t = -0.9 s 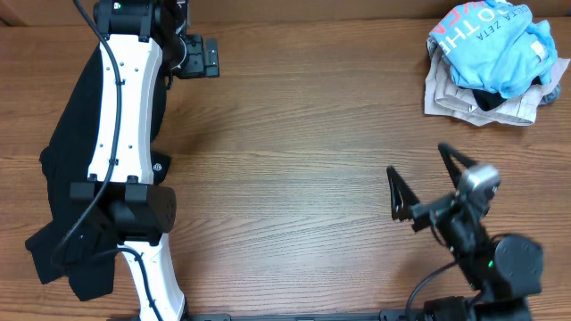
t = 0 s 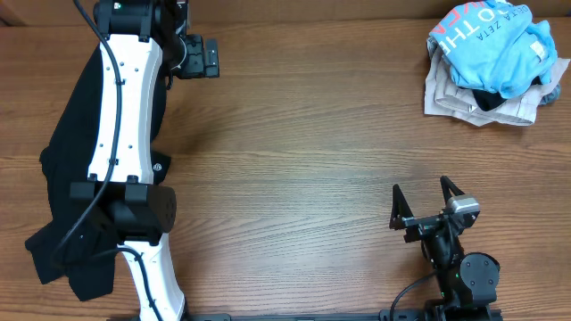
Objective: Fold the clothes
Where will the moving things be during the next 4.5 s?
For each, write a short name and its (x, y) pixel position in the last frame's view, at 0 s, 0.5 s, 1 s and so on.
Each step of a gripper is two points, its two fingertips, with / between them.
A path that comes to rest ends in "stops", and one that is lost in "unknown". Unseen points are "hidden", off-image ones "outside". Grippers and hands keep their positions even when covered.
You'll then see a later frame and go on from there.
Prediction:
robot's left gripper: (167, 75)/(214, 70) (167, 75)/(214, 70) (167, 75)/(214, 70) (173, 68)/(224, 66) (119, 121)/(177, 115) (133, 179)/(181, 171) (143, 194)/(187, 185) stops

